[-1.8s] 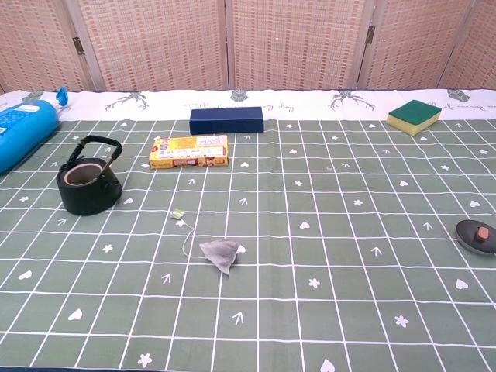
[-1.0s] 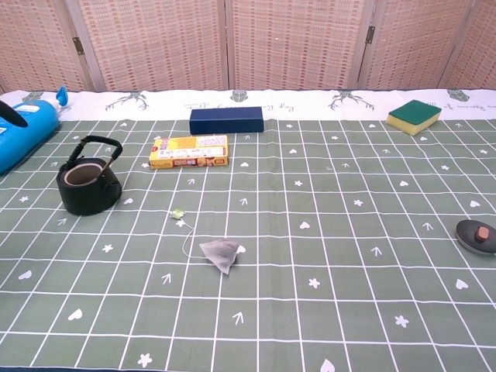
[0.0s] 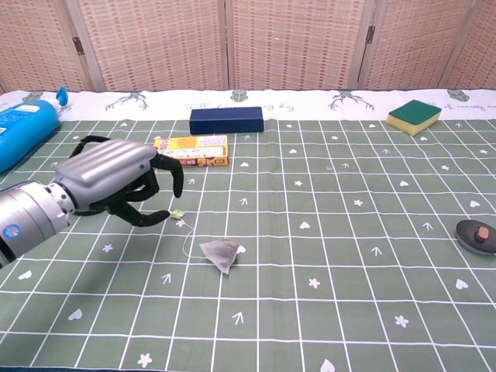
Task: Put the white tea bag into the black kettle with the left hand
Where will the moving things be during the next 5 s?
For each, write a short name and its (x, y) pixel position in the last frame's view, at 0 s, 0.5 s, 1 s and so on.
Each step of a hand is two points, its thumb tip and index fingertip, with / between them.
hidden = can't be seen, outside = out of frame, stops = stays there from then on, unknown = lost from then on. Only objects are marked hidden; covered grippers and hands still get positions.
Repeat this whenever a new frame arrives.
white pyramid tea bag: (221, 253) (221, 253) (221, 253) (221, 253) (221, 253) (221, 253) (206, 233) (182, 200) (133, 145) (86, 133) (99, 148)
left robot hand: (168, 214)/(177, 195) (171, 219)/(179, 203) (175, 222)/(180, 210) (180, 219)/(181, 212) (177, 215)/(178, 210) (174, 205)/(176, 201) (158, 161)/(159, 156) (134, 103)/(133, 98) (90, 39)/(89, 33) (57, 36)/(56, 31) (50, 58)/(50, 53)

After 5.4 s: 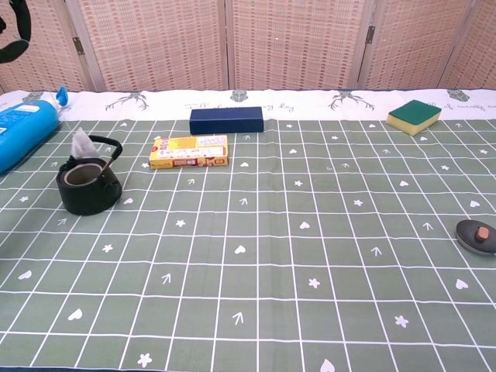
white pyramid tea bag: (83, 146) (70, 169) (84, 173) stops
left robot hand: (26, 44)/(26, 39) (41, 75)/(41, 71) (65, 120)/(65, 115) (56, 168)/(57, 163) (44, 205)/(46, 199) (36, 240)/(51, 206) (18, 252)/(52, 167) (0, 240)/(36, 162) (20, 233)/(64, 157) (49, 229)/(94, 159) (57, 228)/(100, 166)

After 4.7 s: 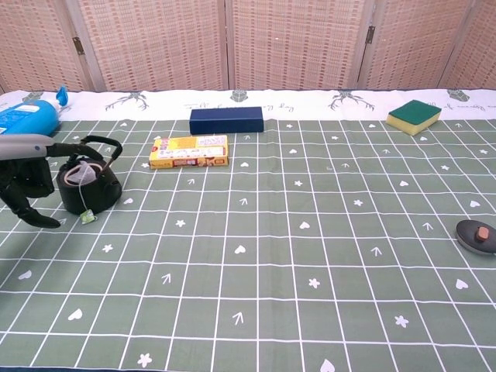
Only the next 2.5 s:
left robot hand: (60, 225)/(102, 158) (55, 231)/(99, 170) (57, 244)/(94, 179) (57, 219)/(94, 153) outside outside

